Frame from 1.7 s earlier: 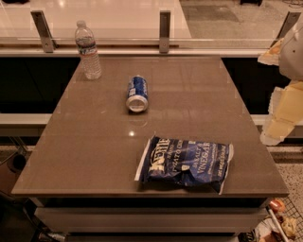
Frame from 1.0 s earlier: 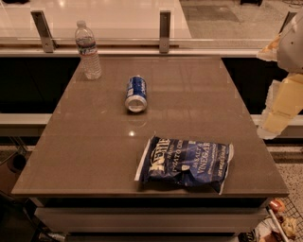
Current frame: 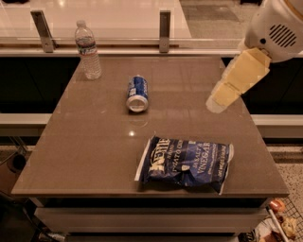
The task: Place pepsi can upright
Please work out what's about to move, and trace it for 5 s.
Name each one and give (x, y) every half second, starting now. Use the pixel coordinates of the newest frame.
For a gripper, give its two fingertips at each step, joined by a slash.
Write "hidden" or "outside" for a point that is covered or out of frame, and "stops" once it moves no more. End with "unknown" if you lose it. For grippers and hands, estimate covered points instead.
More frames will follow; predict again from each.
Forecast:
robot gripper with yellow fingers: (212, 109)/(239, 47) (174, 92)/(217, 42) (156, 83)/(209, 42) (148, 78)/(208, 44) (141, 73)/(207, 45) (130, 73)/(202, 56) (118, 78)/(193, 67) (114, 78)/(186, 74) (113, 80)/(181, 80) (112, 82)/(176, 83) (109, 84)/(171, 83)

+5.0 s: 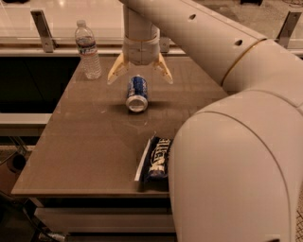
blue pepsi can: (137, 94) (137, 94) (137, 94) (138, 93) (139, 93) (139, 92) (139, 92) (144, 90) (157, 86) (169, 77) (179, 67)
robot gripper with yellow fingers: (109, 84)/(171, 83) (112, 87)/(169, 86) (115, 90)/(166, 89) (118, 92)/(163, 90) (124, 92)/(156, 91) (127, 92)/(151, 91) (126, 92)/(150, 91) (131, 90)/(155, 90) (144, 84)/(169, 85) (157, 76)/(181, 78) (167, 67)/(189, 69)

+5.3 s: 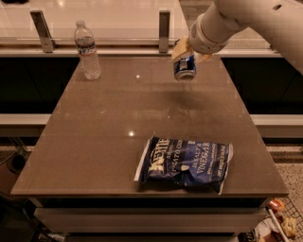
blue pepsi can: (184, 60) (190, 49) (187, 42) (180, 38) (169, 38) (160, 44) (151, 51) (150, 61) (151, 70) (151, 77) (152, 77)
robot gripper with yellow fingers: (172, 60)/(194, 63) (178, 50)/(197, 51) (177, 43)/(192, 41) (170, 41)/(184, 35) (160, 44)/(171, 34) (153, 51)/(161, 38) (146, 60)/(154, 44) (145, 69)/(152, 54) (146, 77)/(152, 63) (147, 82)/(153, 69) (147, 83)/(154, 70)

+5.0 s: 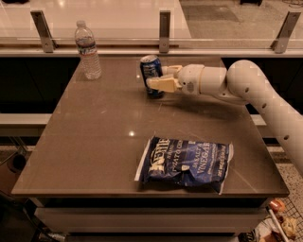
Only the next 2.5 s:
robot gripper with yellow fingers: (147, 83)/(154, 70) (148, 84)/(155, 71) (148, 84)/(155, 72) (146, 84)/(154, 72) (144, 87)/(153, 70) (142, 91)/(153, 69)

